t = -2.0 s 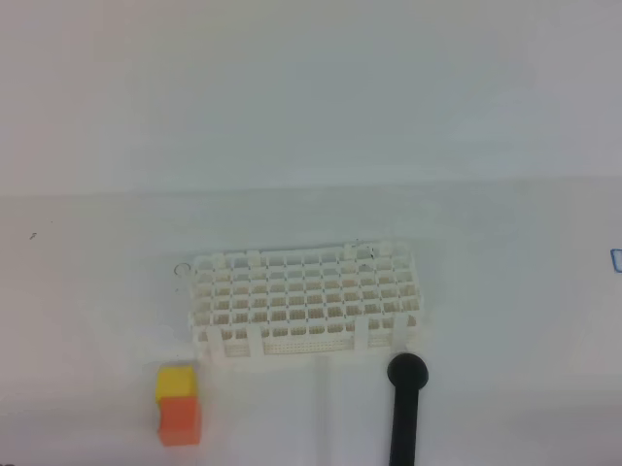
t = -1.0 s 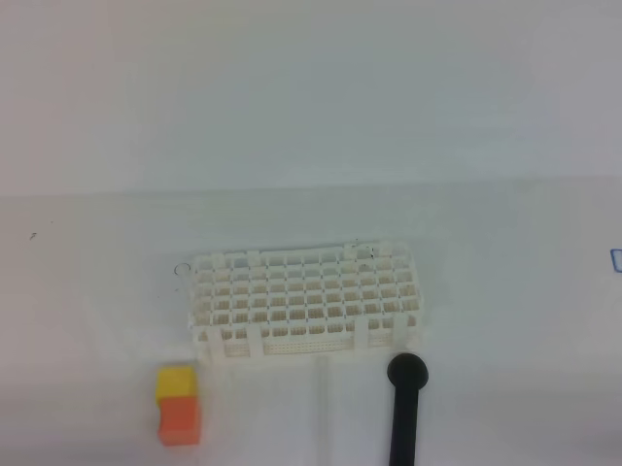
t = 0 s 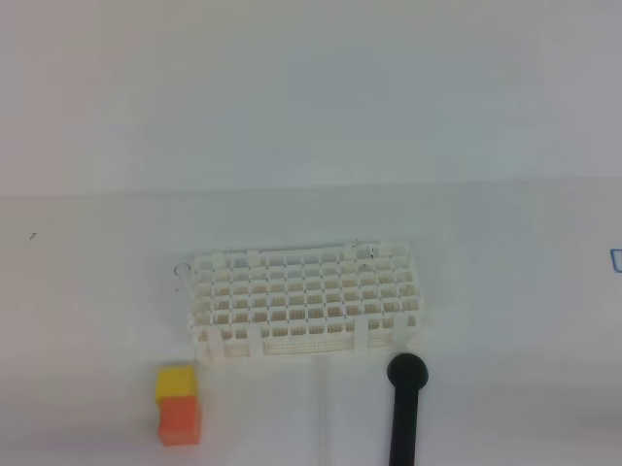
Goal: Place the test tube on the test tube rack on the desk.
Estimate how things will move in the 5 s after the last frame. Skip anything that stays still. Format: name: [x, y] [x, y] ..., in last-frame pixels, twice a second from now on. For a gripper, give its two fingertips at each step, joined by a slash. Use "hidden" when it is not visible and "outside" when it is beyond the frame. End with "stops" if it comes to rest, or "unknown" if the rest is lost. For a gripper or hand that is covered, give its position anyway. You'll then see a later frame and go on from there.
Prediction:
left gripper: outside outside outside outside outside outside [195, 353]/[197, 373] [261, 339]/[261, 358] [349, 426]/[349, 434] [389, 458]/[389, 464] [390, 451]/[389, 464]

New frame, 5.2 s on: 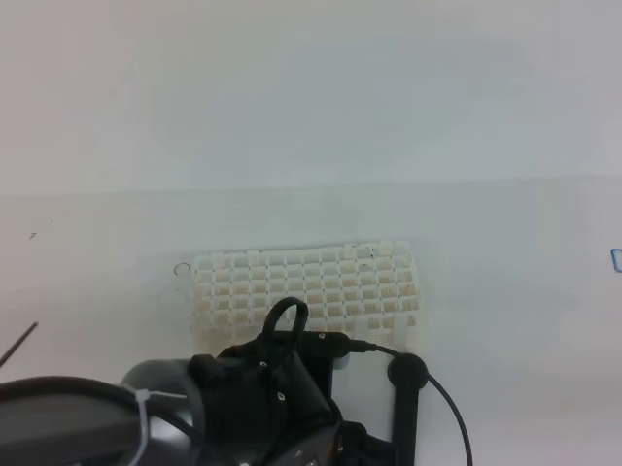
clear glass test tube: hidden hidden hidden hidden hidden hidden [442, 231] [470, 220] [513, 214] [555, 208] [574, 208]
left gripper: [391, 448]/[389, 464] [389, 454]/[387, 464] [384, 440]/[383, 454] [379, 421]/[378, 440] [377, 391]/[383, 412] [383, 346]/[402, 364] [396, 312]/[423, 331] [423, 299]/[450, 322] [463, 297]/[490, 322] [504, 294]/[530, 322] [522, 295]/[548, 324]
right gripper: outside outside outside outside outside outside outside [616, 243]/[606, 271] [612, 207]/[605, 238] [608, 170]/[604, 205] [585, 158]/[585, 192]

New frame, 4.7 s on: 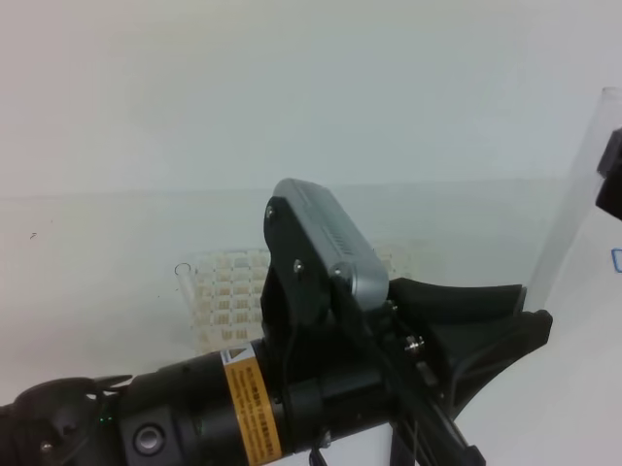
clear glass test tube: [572, 206] [575, 209] [577, 210] [579, 210] [577, 204] [575, 197] [553, 185] [533, 174] stops
left gripper: [520, 293]/[546, 322] [524, 296]/[550, 325] [527, 298]/[553, 327] [528, 297]/[555, 327] [526, 291]/[553, 321] [523, 283]/[550, 312] [402, 301]/[426, 322] [278, 328]/[297, 340] [259, 364]/[269, 375] [267, 348]/[278, 359] outside
right gripper: [606, 155]/[604, 191] [571, 159]/[573, 192] [551, 147]/[555, 177] [554, 110]/[557, 140] [556, 103]/[557, 128] [557, 102]/[557, 122] [564, 84]/[560, 101] [572, 65]/[563, 82] stops

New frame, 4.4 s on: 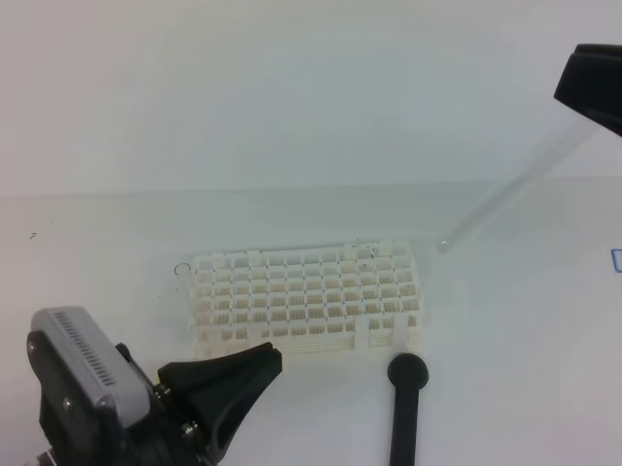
clear glass test tube: [531, 175] [530, 175] [530, 175] [530, 176] [531, 173] [532, 170] [540, 163] [556, 145] [564, 141] [527, 194] [384, 276]
right gripper: [570, 63]/[563, 79] [570, 63]/[562, 79] [570, 64]/[562, 80] [570, 64]/[562, 81] [571, 62]/[563, 78] [572, 60]/[564, 77] [577, 57]/[567, 74] [594, 43]/[580, 61] [597, 40]/[582, 58] [535, 118]/[519, 134] [376, 210]/[356, 225]

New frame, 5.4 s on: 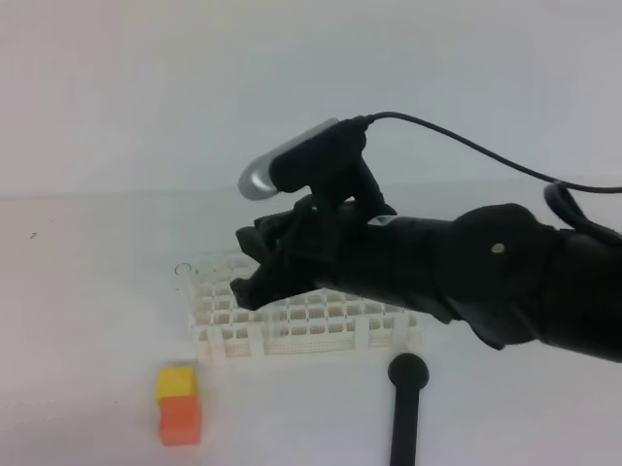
clear glass test tube: [267, 283] [250, 278] [233, 272] [219, 268] [218, 272] [220, 280] [220, 285] [221, 290] stops
white test tube rack: [306, 301] [306, 301] [306, 301] [306, 301] [308, 301] [309, 298] [301, 295] [294, 292] [296, 292] stops
right gripper: [262, 225]/[242, 238] [243, 224]/[222, 237] [223, 222]/[202, 236] [206, 222]/[185, 236] [203, 226]/[182, 239] [207, 238]/[186, 250] [210, 246]/[189, 258] [214, 254]/[192, 266] [236, 158]/[208, 179] [259, 62]/[224, 91] [272, 5]/[233, 39]

